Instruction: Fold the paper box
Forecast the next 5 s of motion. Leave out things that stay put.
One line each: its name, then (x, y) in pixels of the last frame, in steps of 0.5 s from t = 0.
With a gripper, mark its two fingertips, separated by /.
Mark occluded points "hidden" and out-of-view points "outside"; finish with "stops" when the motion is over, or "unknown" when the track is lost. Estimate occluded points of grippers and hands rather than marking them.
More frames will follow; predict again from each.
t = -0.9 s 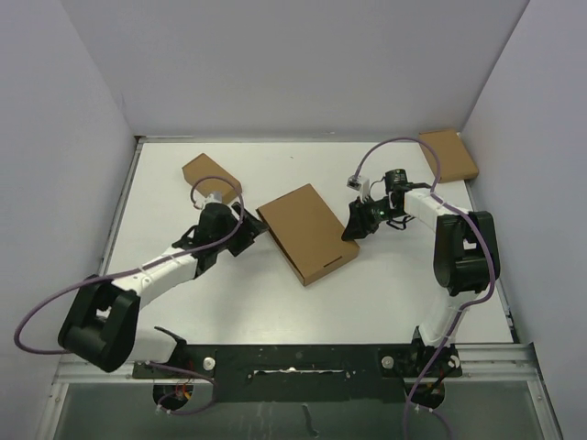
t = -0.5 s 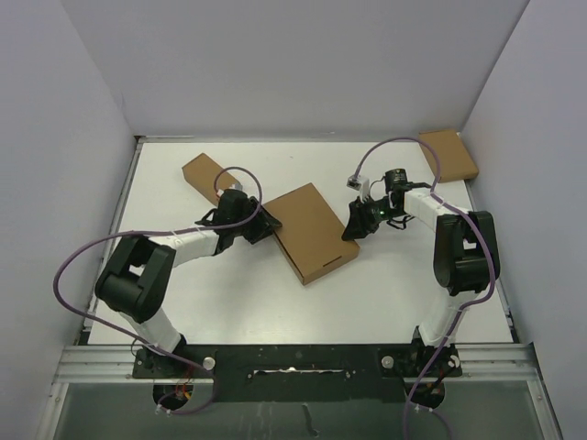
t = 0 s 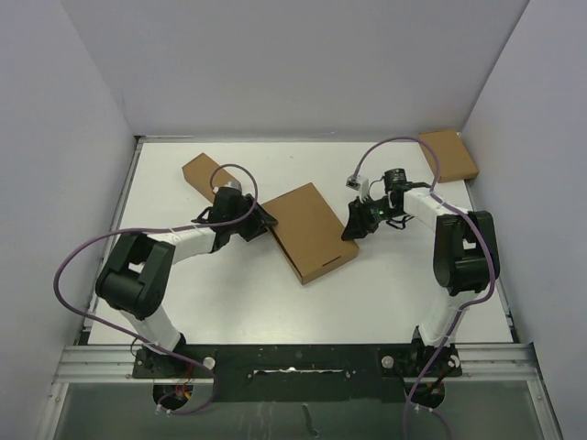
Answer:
large brown cardboard box: (308, 233) (308, 233) (310, 230) (310, 230) (311, 230) (311, 230) (316, 229) (316, 229) (317, 227) (298, 228) (210, 236)
robot's left gripper: (266, 228)/(275, 221) (260, 215)/(268, 209) (266, 206)/(267, 205) (257, 211)/(267, 206) (234, 234)/(256, 230) (255, 260)/(275, 252) (274, 254)/(292, 245) (285, 245)/(301, 237) (298, 242)/(308, 235) (285, 237)/(298, 230) (192, 224)/(211, 218)
robot's right gripper: (342, 238)/(346, 234) (341, 239)/(346, 234) (341, 239)/(346, 234) (344, 237)/(349, 232) (348, 227)/(356, 224) (343, 234)/(346, 234) (350, 233)/(352, 235) (351, 232)/(353, 235) (352, 233)/(353, 235) (356, 228)/(361, 231) (363, 219)/(368, 219)

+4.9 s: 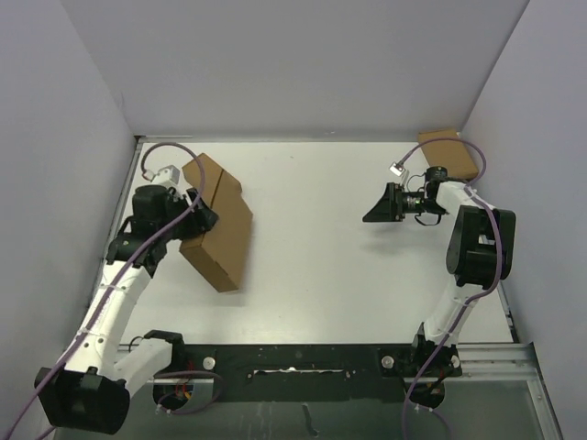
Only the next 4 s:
large brown cardboard box: (217, 236) (153, 243) (150, 249) (154, 260) (153, 263) (142, 266) stops
robot's left gripper: (199, 222)/(217, 217) (146, 226)/(169, 232) (158, 225)/(186, 245) (197, 233)/(222, 255) (207, 257)/(208, 257) (180, 260)/(188, 261) (213, 213)/(243, 217) (214, 179)/(244, 186) (206, 166)/(237, 176)
robot's right gripper: (363, 219)/(369, 219) (363, 219)/(368, 219) (363, 219)/(367, 219) (363, 219)/(367, 220) (363, 220)/(367, 220) (363, 220)/(367, 220) (373, 213)/(386, 199) (404, 156)/(436, 132) (412, 147)/(450, 131)

